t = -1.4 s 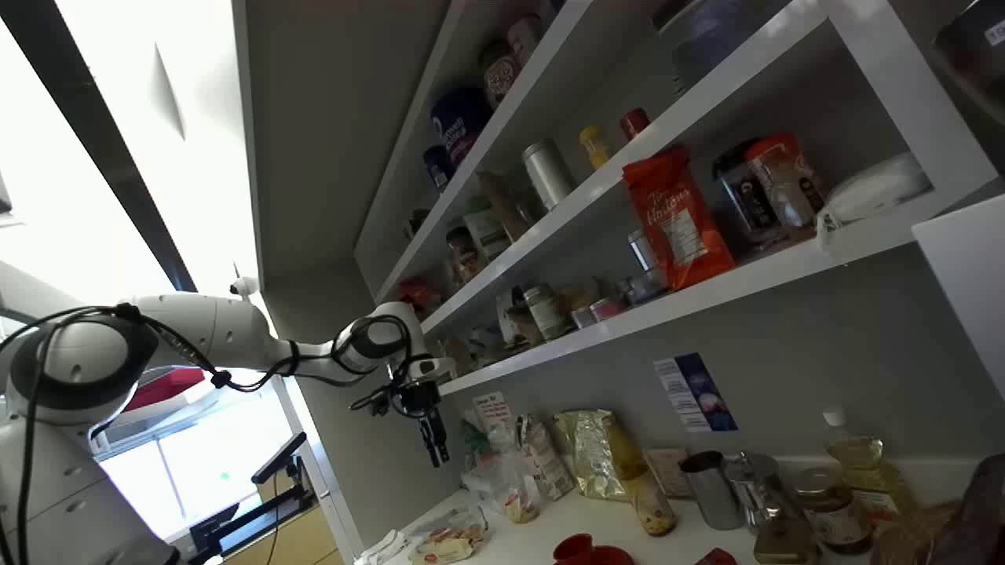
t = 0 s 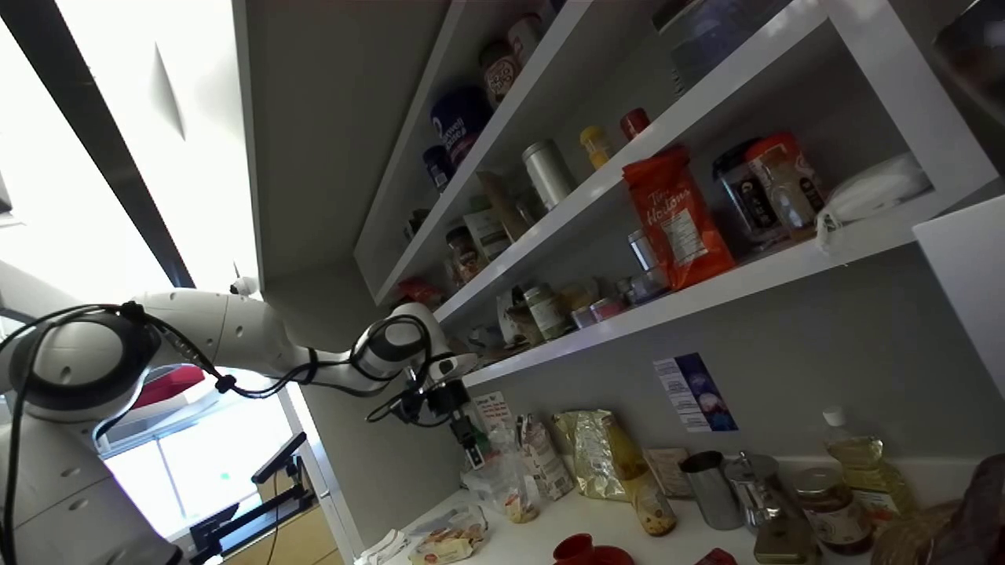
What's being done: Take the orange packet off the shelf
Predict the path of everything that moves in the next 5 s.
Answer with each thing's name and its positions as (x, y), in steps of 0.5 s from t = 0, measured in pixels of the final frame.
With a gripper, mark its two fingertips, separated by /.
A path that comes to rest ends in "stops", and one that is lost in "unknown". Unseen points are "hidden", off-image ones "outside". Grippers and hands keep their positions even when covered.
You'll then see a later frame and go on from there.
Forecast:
orange packet: (677, 220) (677, 220) (677, 220) (677, 220) (677, 220) (677, 220) (677, 220) (677, 220) (676, 220) (668, 225) (603, 268)
gripper: (482, 467)/(482, 469) (520, 431)/(525, 432) (536, 365)/(544, 373) (547, 306)/(557, 317) (577, 274)/(588, 285) (641, 252)/(638, 267) (670, 237)/(657, 255) (672, 228)/(658, 244) (675, 234)/(670, 239) (670, 239)/(669, 240) (597, 279)/(597, 279)

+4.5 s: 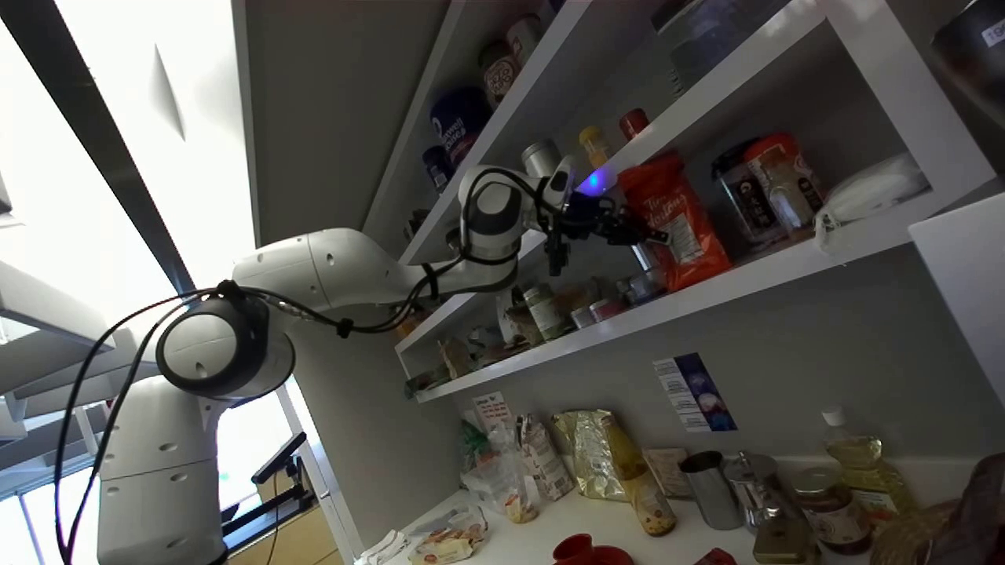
orange packet: (672, 223) (608, 262) (531, 349) (499, 418) (504, 454) (498, 482) (494, 501) (504, 505) (513, 510) (520, 514) (526, 518)
gripper: (671, 239)/(671, 239) (604, 274)/(604, 274) (521, 361)/(521, 361) (490, 432)/(489, 432) (505, 462)/(504, 462) (491, 493)/(491, 493) (488, 514)/(488, 515) (500, 518)/(499, 519) (510, 517)/(510, 517) (522, 523)/(521, 524) (528, 525)/(517, 533)

